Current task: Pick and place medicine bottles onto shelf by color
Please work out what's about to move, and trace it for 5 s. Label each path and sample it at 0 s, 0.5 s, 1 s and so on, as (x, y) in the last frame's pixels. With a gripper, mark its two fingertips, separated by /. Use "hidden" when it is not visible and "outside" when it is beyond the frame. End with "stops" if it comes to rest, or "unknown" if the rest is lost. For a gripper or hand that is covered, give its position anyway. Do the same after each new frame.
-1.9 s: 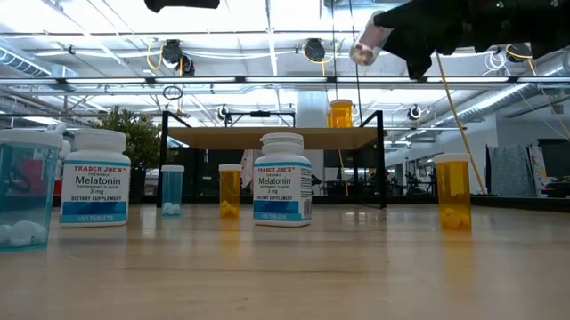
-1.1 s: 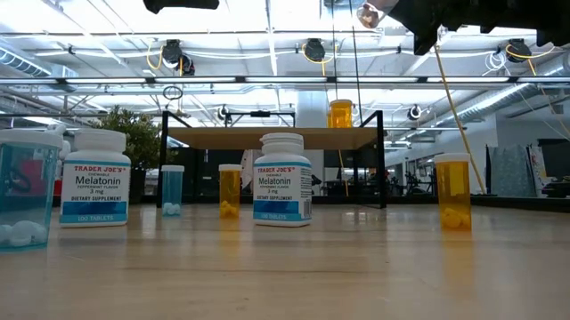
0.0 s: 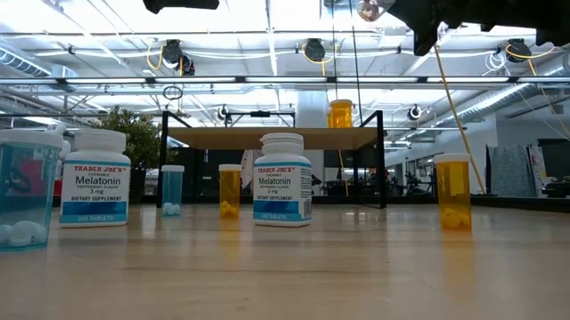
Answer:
clear pill bottle with white cap: (376, 3) (375, 0) (375, 1) (332, 20) (304, 32) (303, 30) (302, 28) (302, 31) stops
robot's left gripper: (218, 5)/outside (218, 5)/outside outside (269, 4)/outside (282, 18)/outside (295, 27)/(306, 10) (294, 33)/(302, 22) (296, 32)/(301, 25) (297, 32)/(300, 26) (296, 36)/(300, 29) (297, 43)/(305, 29)
robot's right gripper: outside/(378, 0) outside outside/(376, 1) (330, 10)/(332, 22) (303, 18)/(305, 29) (302, 14)/(304, 23) (302, 17)/(304, 26) (302, 22)/(304, 30) stops

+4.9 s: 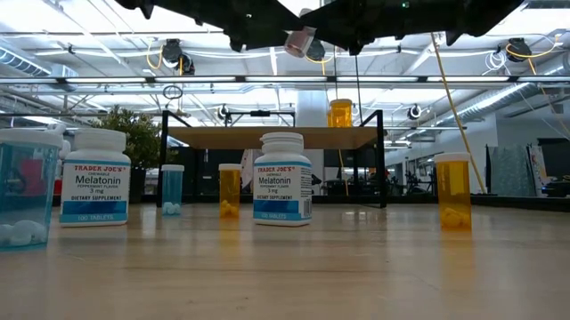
clear pill bottle with white cap: (302, 34) (302, 32) (303, 30) (302, 24) (297, 1) (290, 1) (309, 27) (313, 53) (312, 55) (306, 56) (300, 58)
robot's left gripper: (294, 39)/(302, 25) (304, 37)/(309, 27) (304, 38)/(309, 30) (306, 28)/(310, 20) outside (294, 0)/outside (311, 31)/(319, 21) (311, 59)/(321, 52) (311, 59)/(322, 53) (298, 58)/(310, 54) (297, 61)/(308, 59)
robot's right gripper: (302, 23)/(304, 31) (303, 21)/(304, 30) (303, 20)/(304, 29) outside/(325, 6) outside/(356, 6) outside/(356, 7) (357, 10)/(359, 21) (360, 27)/(366, 32) (349, 3)/(359, 15) (307, 26)/(317, 36) (300, 42)/(306, 53)

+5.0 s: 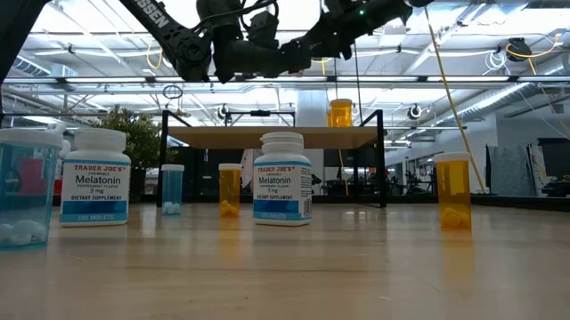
clear pill bottle with white cap: (300, 58) (299, 59) (298, 59) (298, 59) (299, 59) (299, 59) (300, 59) (304, 61) (301, 84) (296, 110) (297, 117)
robot's left gripper: (297, 61)/(308, 59) (297, 62)/(308, 60) (297, 64)/(308, 60) (297, 64)/(308, 60) (297, 64)/(308, 60) (298, 63)/(309, 59) (298, 64)/(309, 59) (291, 60)/(313, 53) (272, 33)/(288, 23) stops
robot's right gripper: (300, 42)/(306, 53) (300, 48)/(303, 54) (297, 45)/(300, 51) (296, 46)/(302, 55) (298, 48)/(301, 53) (296, 47)/(300, 55) (297, 48)/(300, 54) (301, 53)/(304, 58) (295, 80)/(300, 84) (292, 98)/(297, 102) (293, 109)/(298, 112)

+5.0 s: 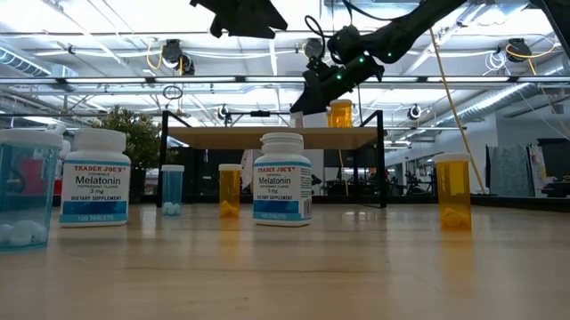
robot's right gripper: (293, 109)/(298, 112) (296, 118)/(301, 121) (294, 117)/(299, 120) (294, 118)/(299, 121) (295, 118)/(300, 121) (294, 117)/(299, 120) (297, 116)/(302, 119) (296, 115)/(301, 119) (296, 105)/(302, 110) (331, 81)/(336, 85) (355, 94)/(357, 95)

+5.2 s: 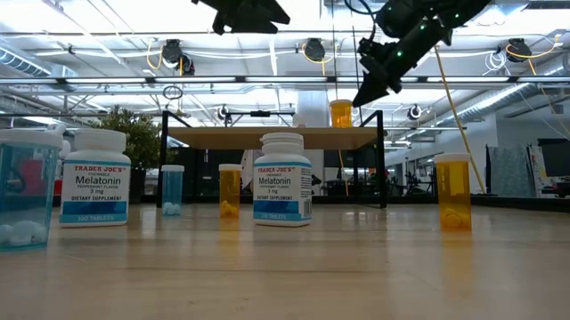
robot's left gripper: (277, 29)/(289, 20) (277, 29)/(289, 20) (277, 30)/(288, 21) (279, 35)/(288, 26) (270, 14)/outside (154, 4)/outside (14, 21)/outside outside outside outside outside
robot's right gripper: (353, 104)/(354, 104) (345, 115)/(345, 115) (347, 110)/(347, 110) (367, 67)/(367, 67) (377, 15)/(377, 15) (384, 11)/(384, 11) stops

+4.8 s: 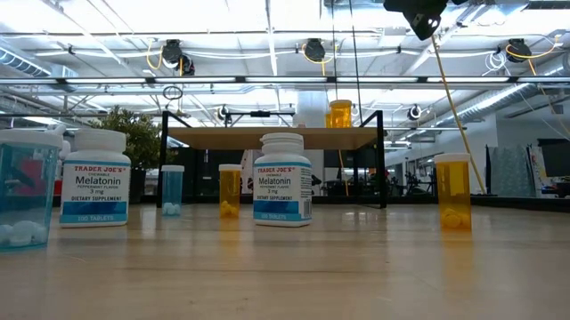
clear pill bottle with white cap: hidden hidden hidden hidden hidden hidden hidden (139, 21) (163, 15) (204, 4) (232, 13)
robot's left gripper: outside outside outside outside outside outside (21, 67)/outside (125, 33)/(109, 17) outside outside (239, 14)/(241, 7)
robot's right gripper: (386, 7)/(386, 7) (386, 7)/(386, 7) (386, 7)/(386, 7) (386, 7)/(386, 7) (386, 7)/(386, 7) (386, 7)/(386, 7) (386, 8)/(386, 8) (382, 11)/(382, 11) (371, 28)/(371, 28) (370, 34)/(370, 34) (362, 45)/(362, 45)

